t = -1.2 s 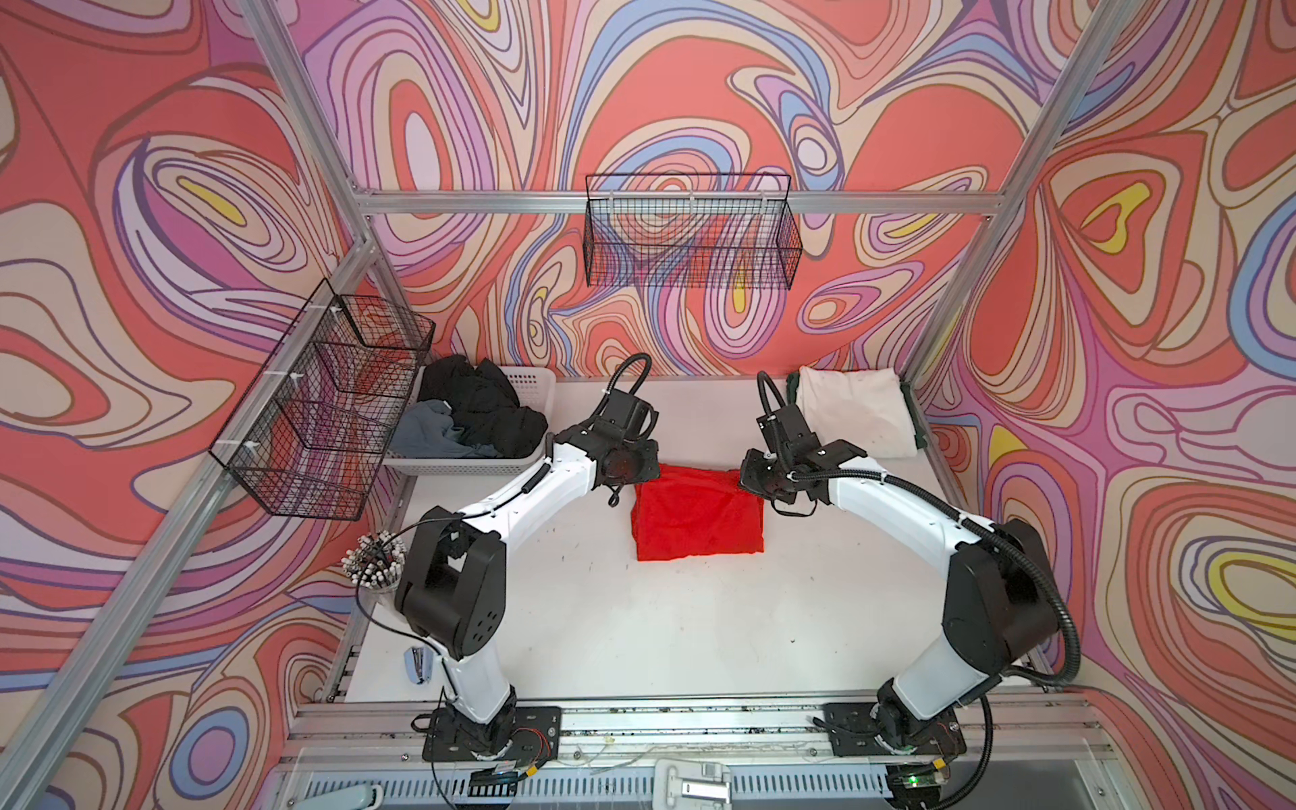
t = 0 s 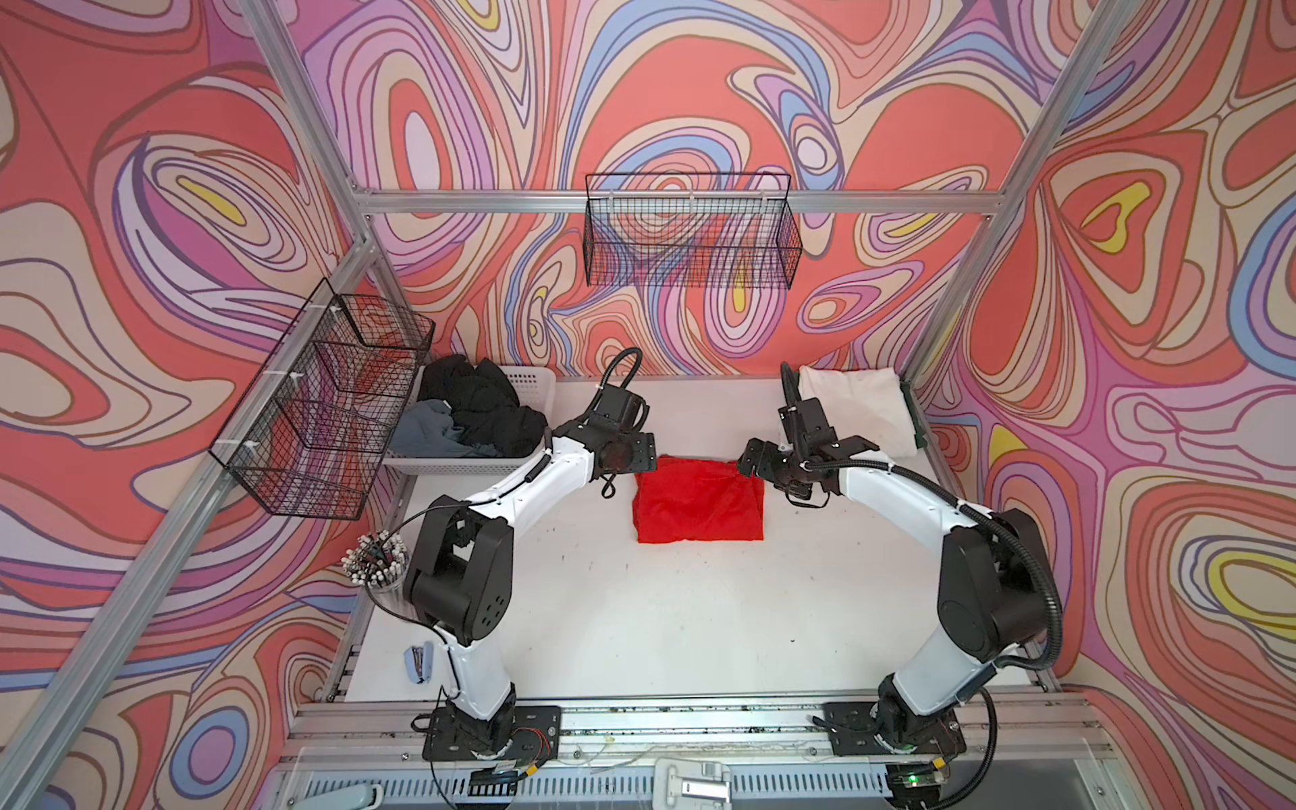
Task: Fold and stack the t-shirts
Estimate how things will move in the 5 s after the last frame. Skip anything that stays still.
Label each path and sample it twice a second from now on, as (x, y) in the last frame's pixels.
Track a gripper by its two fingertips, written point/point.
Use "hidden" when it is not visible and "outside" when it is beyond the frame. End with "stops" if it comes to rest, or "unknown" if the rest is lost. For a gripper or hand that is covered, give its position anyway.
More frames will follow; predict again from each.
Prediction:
red t-shirt: (699, 500) (699, 500) (700, 497) (705, 491) (707, 490) (705, 484) (725, 457) (756, 430) (790, 403) (820, 399) (824, 399)
left gripper: (654, 470)/(654, 446) (686, 483)/(686, 462) (688, 483)/(689, 463) (675, 482)/(676, 462) (672, 482)/(672, 462) (655, 482)/(655, 462) (632, 485)/(631, 463) stops
right gripper: (739, 470)/(749, 446) (737, 480)/(741, 459) (745, 477)/(749, 457) (752, 473)/(756, 452) (753, 473)/(757, 456) (751, 462)/(755, 451) (761, 423)/(764, 413) (785, 393)/(787, 382) (812, 364)/(814, 354) (844, 358)/(848, 348) (859, 364)/(863, 354)

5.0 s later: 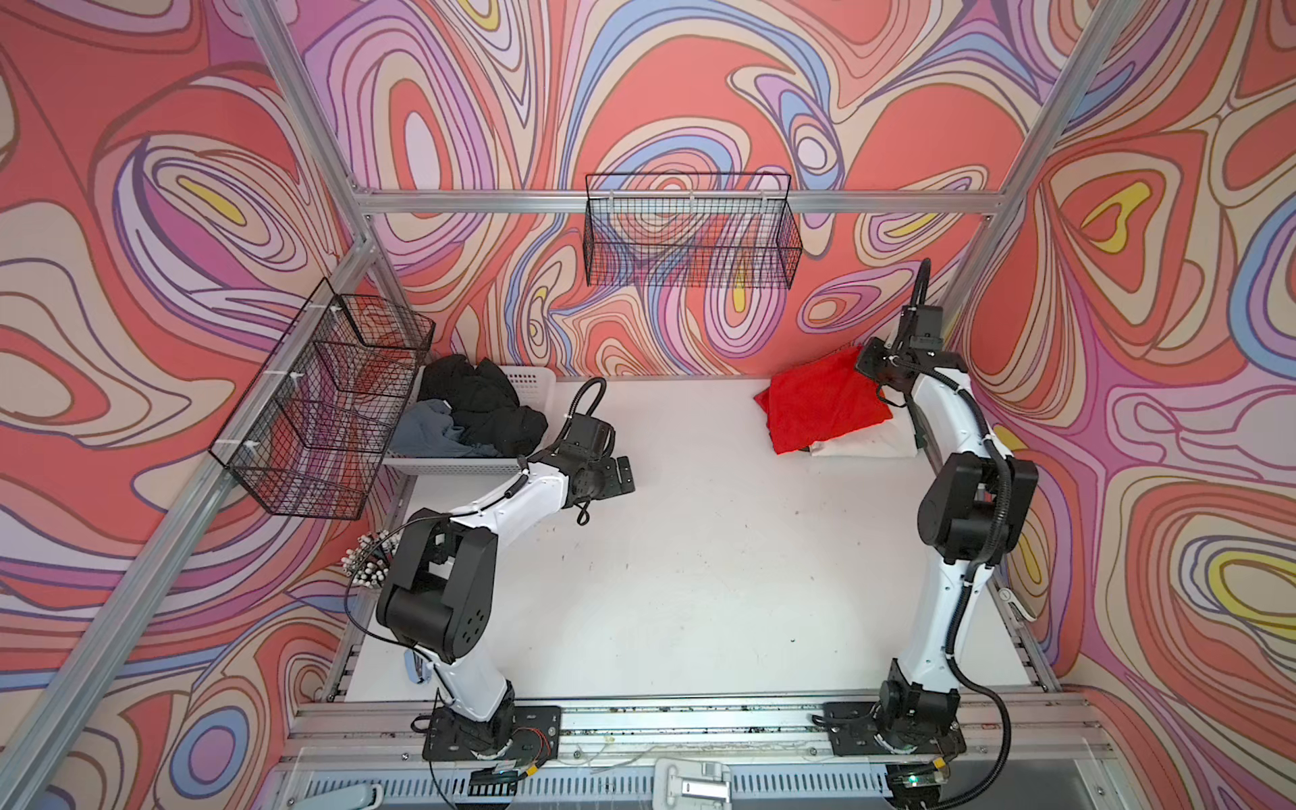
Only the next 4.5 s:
red t-shirt: (824, 399) (836, 397) (853, 399) (844, 407) stops
left gripper: (634, 490)/(628, 460) (644, 482)/(638, 452) (647, 484)/(643, 455) (650, 485)/(646, 454) (640, 485)/(636, 452) (607, 498)/(595, 470) (559, 512)/(528, 500) (551, 512)/(514, 508) (549, 488)/(516, 484) (551, 490)/(518, 486)
right gripper: (859, 364)/(863, 354) (879, 364)/(883, 354) (889, 368)/(893, 358) (885, 373)/(894, 357) (863, 388)/(875, 366) (843, 417)/(860, 397) (846, 461)/(874, 451) (846, 488)/(879, 482) (824, 478)/(859, 480) (824, 478)/(859, 480)

